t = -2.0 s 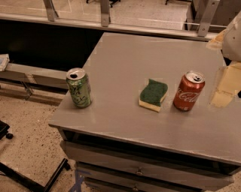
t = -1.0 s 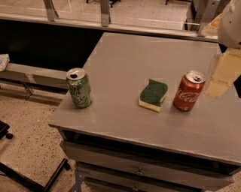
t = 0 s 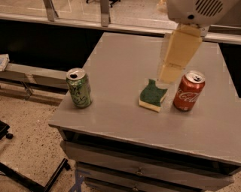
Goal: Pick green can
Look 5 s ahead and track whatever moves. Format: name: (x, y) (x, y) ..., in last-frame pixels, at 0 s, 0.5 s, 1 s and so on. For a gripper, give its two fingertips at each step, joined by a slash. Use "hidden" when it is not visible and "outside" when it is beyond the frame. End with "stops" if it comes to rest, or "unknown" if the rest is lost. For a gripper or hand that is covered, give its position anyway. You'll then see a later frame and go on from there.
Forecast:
robot gripper with yellow fingers: (163, 85)/(159, 8) (138, 90)/(131, 14) (117, 95)/(107, 23) (103, 91)/(93, 26) (92, 89)/(84, 29) (85, 91)/(79, 35) (83, 96)/(77, 44) (83, 103)/(76, 53) (82, 107)/(73, 59) (76, 104)/(69, 59) (73, 103)/(67, 59)

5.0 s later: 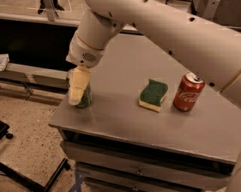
robot gripper with yellow fingers: (73, 103)/(67, 59) (79, 99)/(72, 62) (94, 88)/(87, 68) (97, 79)/(93, 71) (99, 76)/(96, 72) (100, 75)/(97, 71) (100, 75)/(97, 71) (110, 90)/(100, 49) (113, 95)/(101, 41) (105, 98)/(92, 46) (90, 100)/(78, 52)

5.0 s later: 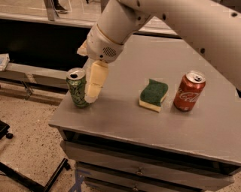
green soda can: (79, 88) (79, 88) (78, 87) (76, 84) (78, 84) (84, 82) (94, 78) (104, 76) (114, 75) (124, 74) (131, 73)
robot gripper with yellow fingers: (90, 100)/(78, 52) (83, 102)/(75, 60) (77, 103)/(71, 68) (74, 99)/(73, 71) (76, 96)/(75, 73) (82, 93)/(80, 73) (92, 89)/(90, 69) (103, 87)/(101, 67) (113, 86)/(111, 65) (122, 85)/(121, 63) (130, 85)/(128, 62)

